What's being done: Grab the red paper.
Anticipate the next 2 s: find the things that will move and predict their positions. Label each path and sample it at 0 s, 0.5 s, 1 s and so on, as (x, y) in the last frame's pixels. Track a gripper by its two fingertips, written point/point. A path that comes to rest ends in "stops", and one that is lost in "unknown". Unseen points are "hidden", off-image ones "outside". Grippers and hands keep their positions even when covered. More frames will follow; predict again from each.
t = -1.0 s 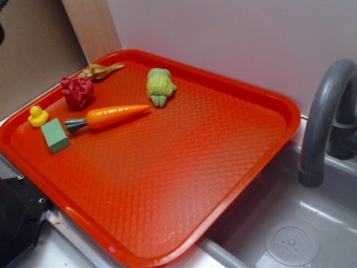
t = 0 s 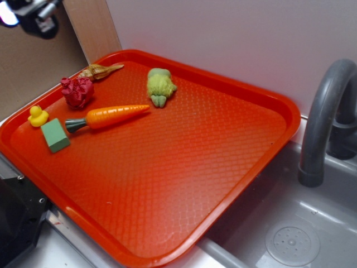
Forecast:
robot's right gripper: (16, 24)/(46, 33) (39, 26)/(71, 36) (57, 50)/(87, 61) (66, 78)/(92, 91) (69, 91)/(91, 104)

